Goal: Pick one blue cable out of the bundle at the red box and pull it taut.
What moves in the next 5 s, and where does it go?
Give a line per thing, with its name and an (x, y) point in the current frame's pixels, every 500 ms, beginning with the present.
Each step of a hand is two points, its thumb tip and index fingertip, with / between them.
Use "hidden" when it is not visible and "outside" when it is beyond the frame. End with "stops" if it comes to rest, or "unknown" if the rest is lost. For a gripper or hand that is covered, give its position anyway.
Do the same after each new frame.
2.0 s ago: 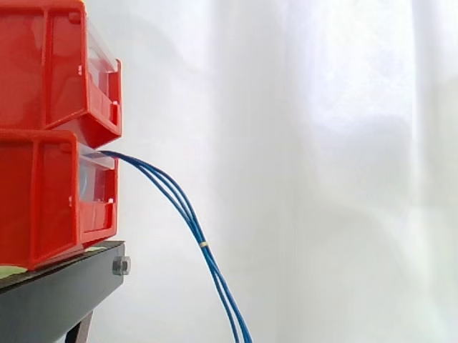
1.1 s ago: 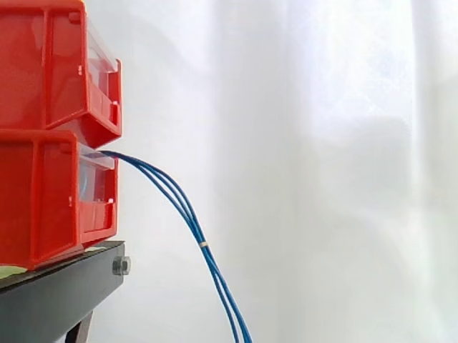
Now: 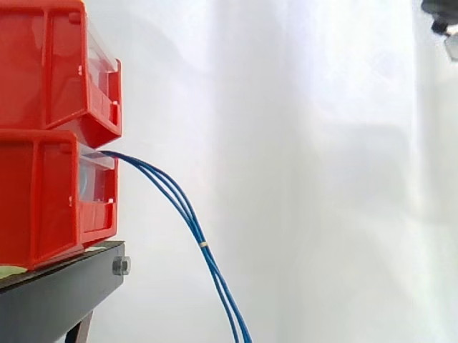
five-fingered robot hand: (457, 0)/(440, 0) (457, 0)/(403, 36) (457, 0)/(366, 73) (434, 40)/(317, 137) (422, 80)/(292, 139) (391, 137)/(274, 192) (359, 185)/(257, 239) (328, 209)/(237, 257) (306, 236)/(217, 281) (298, 244)/(210, 286) (288, 257)/(207, 289)

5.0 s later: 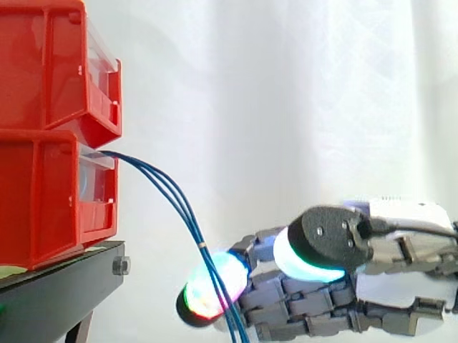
blue cable bundle: (195, 229) (195, 229) (195, 229) (195, 229) (195, 229) (196, 229) (198, 228) (202, 227) (210, 225) (216, 223) (216, 225)
five-fingered robot hand: (288, 257)/(207, 289) (257, 265)/(185, 290) (244, 246)/(188, 273) (236, 241)/(189, 267) (233, 259)/(186, 279) (228, 255)/(187, 275) (223, 249)/(189, 266) (221, 243)/(190, 258) (227, 229)/(195, 248) (239, 214)/(201, 244) (239, 214)/(201, 244)

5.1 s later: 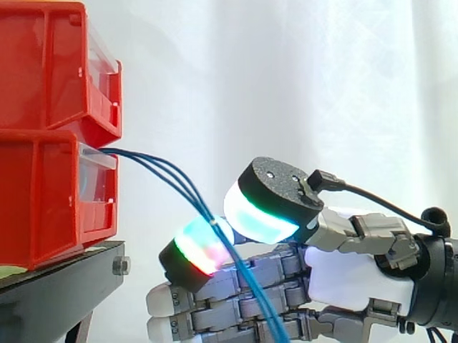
blue cable bundle: (215, 225) (193, 229) (190, 230) (190, 230) (190, 230) (190, 230) (190, 230) (189, 230) (189, 230) (185, 233) (191, 231)
five-fingered robot hand: (238, 214)/(201, 244) (225, 242)/(183, 264) (199, 286)/(154, 303) (199, 255)/(153, 297) (202, 245)/(152, 293) (202, 244)/(159, 285) (202, 243)/(165, 276) (204, 241)/(171, 272) (205, 241)/(175, 269) (200, 248)/(171, 271) (204, 229)/(172, 256)

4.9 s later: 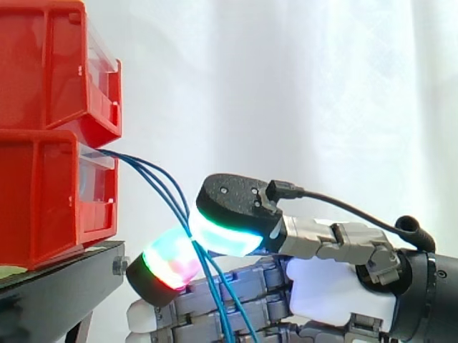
blue cable bundle: (190, 232) (197, 230) (200, 228) (208, 224) (216, 222) (217, 222) (216, 223) (214, 224) (218, 223) (216, 222) (225, 218)
five-fingered robot hand: (203, 232)/(172, 257) (210, 214)/(173, 250) (205, 227)/(180, 249) (207, 218)/(183, 239) (233, 275)/(200, 259) (236, 256)/(202, 264) (230, 242)/(203, 263) (223, 234)/(205, 262) (220, 224)/(205, 249) (221, 224)/(202, 247) (234, 243)/(205, 244)

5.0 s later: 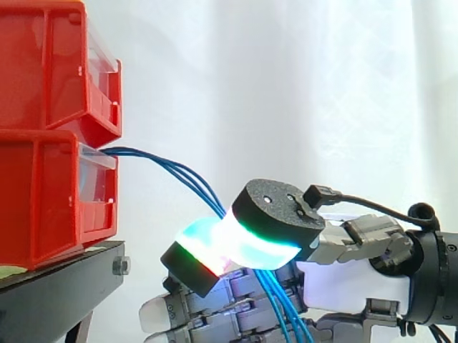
blue cable bundle: (225, 218) (226, 219) (228, 219) (231, 213) (240, 207) (233, 209) (231, 212) stops
five-fingered robot hand: (234, 243)/(205, 244) (227, 225)/(206, 241) (221, 208)/(208, 238) (223, 197)/(208, 226) (232, 196)/(209, 213) (231, 186)/(203, 217) (221, 188)/(203, 223) (221, 194)/(204, 227) (224, 193)/(203, 225) (228, 185)/(199, 220) (224, 193)/(200, 222)

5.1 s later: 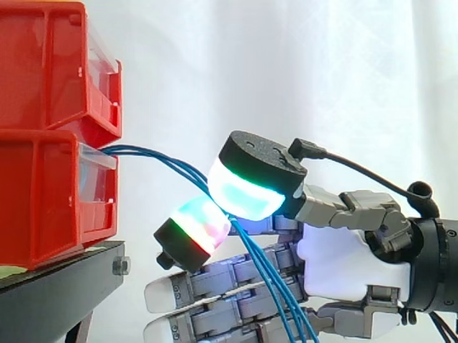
blue cable bundle: (228, 214) (225, 217) (227, 214) (216, 218) (223, 216) stops
five-fingered robot hand: (223, 195)/(200, 223) (227, 207)/(201, 230) (236, 219)/(201, 225) (235, 179)/(190, 232) (226, 178)/(197, 226) (229, 175)/(198, 227) (228, 198)/(200, 228) (231, 214)/(200, 228) (242, 212)/(198, 229) (242, 212)/(199, 227) (240, 212)/(202, 225)

